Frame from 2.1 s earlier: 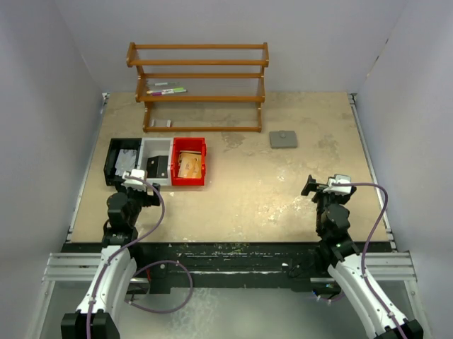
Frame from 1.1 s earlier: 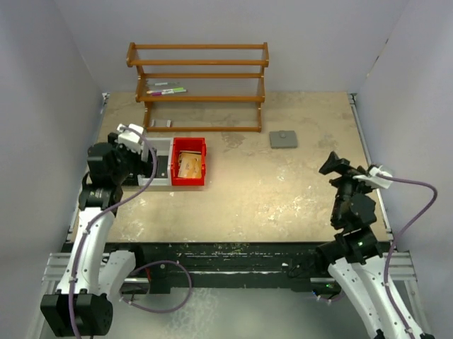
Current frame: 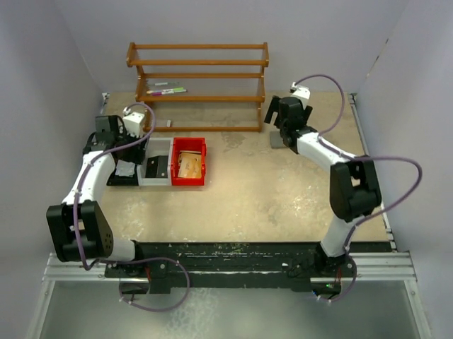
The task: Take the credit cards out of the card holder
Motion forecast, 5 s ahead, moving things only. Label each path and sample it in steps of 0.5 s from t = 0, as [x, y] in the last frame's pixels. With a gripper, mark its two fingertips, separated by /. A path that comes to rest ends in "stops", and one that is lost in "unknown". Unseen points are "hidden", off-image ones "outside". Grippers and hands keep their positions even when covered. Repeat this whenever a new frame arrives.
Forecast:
grey card holder: [283, 139] [283, 139] [281, 150] [266, 173] [245, 185] [244, 186] [244, 186] [236, 197] [223, 210] [216, 214] [216, 214]
black, white and red bin set: [156, 162] [156, 162] [156, 162] [156, 162] [158, 162] [165, 164] [172, 167] [172, 167] [182, 165] [195, 164] [195, 164]
robot's left gripper: [125, 151]/[144, 157] [123, 153]/[146, 161] [122, 154]/[144, 162] [125, 156]/[145, 163] [137, 159]/[146, 161] [156, 160]/[162, 161] [153, 165]/[159, 165] [153, 166]/[159, 166] [166, 165]/[172, 164] [174, 160]/[191, 159] [165, 140]/[187, 144]
robot's right gripper: [272, 114]/[295, 120] [279, 128]/[299, 134] [277, 138]/[295, 142] [258, 166]/[277, 169] [240, 174]/[260, 176] [234, 193]/[256, 192] [233, 183]/[256, 182] [226, 194]/[247, 189] [208, 216]/[230, 209] [214, 220]/[236, 211] [218, 210]/[230, 189]

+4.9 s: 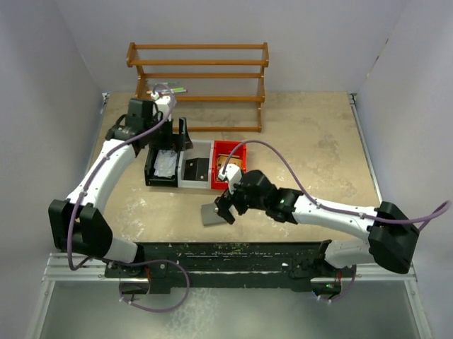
grey card holder: [216, 214] [216, 214] [217, 214] [217, 214] [220, 214] [220, 213] [220, 213] [219, 211] [212, 194] [199, 166] [191, 157]
robot's left gripper: [170, 144]/[192, 146] [155, 144]/[174, 156] [154, 140]/[173, 156] [154, 136]/[173, 152] [160, 146]/[177, 159] [160, 148]/[178, 161] [161, 148]/[178, 161] [160, 145]/[178, 159] [164, 148]/[181, 161] [176, 163]/[188, 169] [182, 161]/[190, 165]
robot's right gripper: [217, 214]/[232, 194] [215, 215]/[219, 191] [213, 226]/[214, 202] [209, 223]/[213, 202] [201, 206]/[211, 187] [210, 222]/[222, 200] [216, 225]/[230, 205] [214, 220]/[223, 207] [212, 204]/[223, 192] [196, 172]/[210, 159] [185, 169]/[199, 156]

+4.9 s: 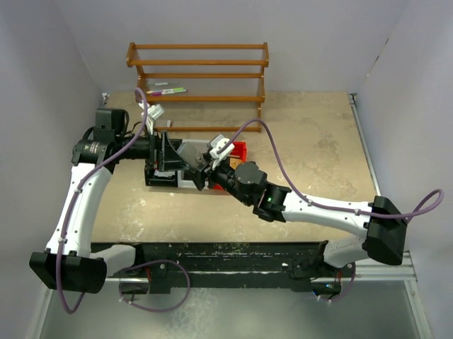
grey card holder: [191, 157] [190, 158] [192, 167] [187, 167] [185, 167] [184, 165] [184, 163] [185, 164] [187, 164] stops
robot's left gripper: [181, 161]/[190, 165] [183, 161]/[184, 161] [183, 165]/[184, 166] [179, 164]/[181, 165] [178, 167]/[181, 167] [177, 164]/[180, 165] [178, 163]/[180, 163] [178, 164]/[180, 165] [178, 165]/[180, 165] [182, 163]/[183, 163] [183, 164]/[184, 165]
robot's right gripper: [185, 168]/[200, 155] [178, 174]/[199, 155] [198, 174]/[208, 156] [190, 166]/[205, 151] [189, 167]/[203, 153] [186, 168]/[196, 158] [189, 160]/[193, 157] [195, 153]/[195, 153] [209, 155]/[232, 141] [202, 173]/[219, 152] [196, 161]/[211, 142]

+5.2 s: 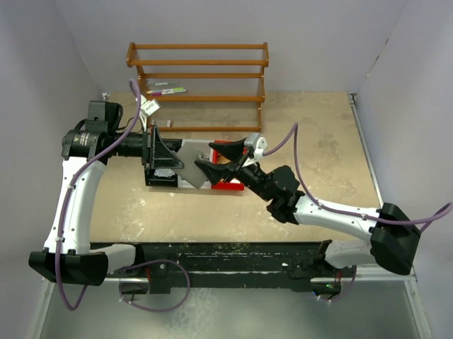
grey card holder: [190, 166] [192, 168] [193, 170] [194, 171] [193, 177] [193, 179] [193, 174] [192, 173] [191, 173] [192, 171] [193, 166]
robot's left gripper: [183, 164]/[184, 165] [183, 166]/[184, 167] [183, 166]/[184, 167] [183, 167]/[184, 168] [180, 165]/[184, 176] [174, 168]/[180, 186] [176, 164]/[181, 175] [181, 169]/[181, 169] [183, 163]/[183, 163] [183, 161]/[183, 161] [186, 155]/[186, 155]
robot's right gripper: [196, 159]/[209, 143] [207, 148]/[214, 140] [199, 157]/[208, 146] [204, 151]/[204, 150] [197, 151]/[197, 150] [194, 148]/[194, 148] [180, 156]/[180, 156] [185, 164]/[191, 150] [219, 197]/[221, 182] [211, 195]/[212, 185] [210, 184]/[210, 175]

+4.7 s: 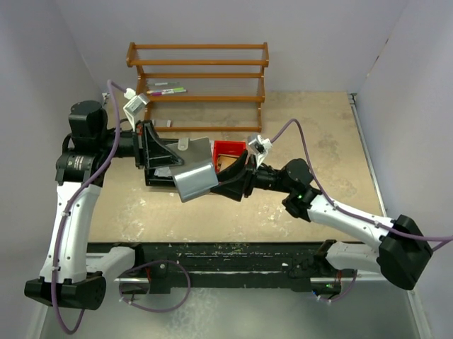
grey card holder: [192, 169] [194, 164] [194, 165] [193, 167] [194, 174] [199, 177] [198, 174] [195, 176] [193, 177] [193, 174] [192, 170]
robot's left gripper: [184, 159]/[184, 159] [186, 154]/[186, 155] [186, 155]/[186, 155] [186, 157]/[186, 157] [185, 157]/[186, 161] [178, 144]/[184, 159] [179, 161]/[185, 179] [177, 164]/[185, 179] [186, 173]/[187, 174] [188, 167]/[188, 168] [187, 167]/[189, 175]
robot's right gripper: [211, 188]/[211, 178] [210, 182]/[209, 173] [207, 174]/[204, 166] [207, 163]/[206, 154] [202, 158]/[202, 158] [203, 167]/[203, 167] [193, 158]/[193, 158] [187, 166]/[187, 166] [187, 171]/[188, 165] [202, 177]/[202, 176] [199, 169]/[199, 169]

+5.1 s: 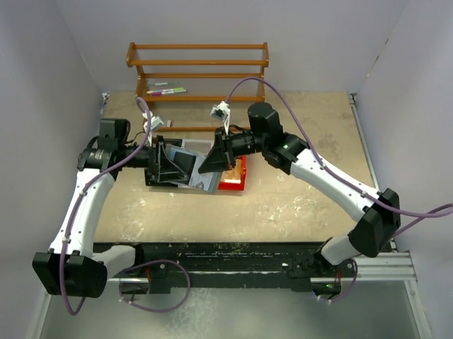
grey card holder: [191, 169] [193, 176] [196, 179] [199, 181] [200, 180] [198, 179] [198, 177] [196, 168] [195, 166] [196, 168] [196, 169]
robot's left gripper: [187, 169]/[189, 176] [187, 172]/[188, 175] [187, 178]/[187, 182] [183, 175]/[185, 180] [184, 178]/[185, 184] [187, 180]/[187, 181] [187, 178]/[187, 179] [187, 167]/[187, 168] [187, 165]/[188, 166] [187, 167]/[188, 168] [187, 169]/[187, 170]
robot's right gripper: [199, 170]/[199, 169] [202, 176]/[202, 175] [202, 178]/[202, 177] [206, 180]/[206, 179] [206, 179]/[206, 179] [205, 179]/[205, 178] [208, 167]/[211, 159] [206, 151]/[211, 141] [197, 171]/[201, 166] [195, 170]/[197, 166] [193, 168]/[193, 168]

